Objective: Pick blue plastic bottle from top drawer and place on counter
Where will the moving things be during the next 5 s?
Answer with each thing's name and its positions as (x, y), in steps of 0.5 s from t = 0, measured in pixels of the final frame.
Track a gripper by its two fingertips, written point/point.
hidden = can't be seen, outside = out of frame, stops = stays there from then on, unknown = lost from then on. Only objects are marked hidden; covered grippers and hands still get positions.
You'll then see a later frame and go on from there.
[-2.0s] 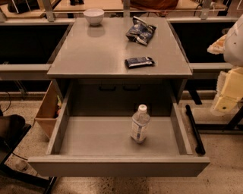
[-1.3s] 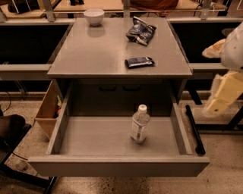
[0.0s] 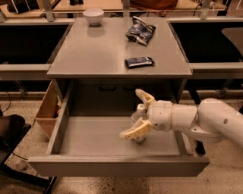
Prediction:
robot gripper with yellow fingers: (120, 135)/(136, 91) (116, 130)/(133, 87) (114, 120)/(131, 79) (113, 111)/(134, 71) (117, 113)/(139, 72) (128, 124)/(150, 82) (136, 135)/(156, 93) (138, 137)/(156, 96) (140, 139)/(156, 100) (134, 141)/(149, 104) (128, 137)/(141, 110)

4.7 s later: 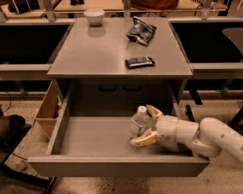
clear plastic bottle with blue label: (140, 125) (137, 126) (136, 126) (134, 121) (129, 106) (114, 74) (95, 48) (84, 36) (84, 39) (80, 39) (80, 39)
robot gripper with yellow fingers: (131, 142)/(147, 106) (126, 135)/(139, 111) (125, 131)/(134, 114) (125, 124)/(131, 110) (119, 109)/(126, 96) (102, 75)/(111, 63) (82, 50)/(92, 40) (72, 37)/(82, 29) (72, 39)/(82, 31) (68, 40)/(78, 32) (69, 40)/(78, 32)

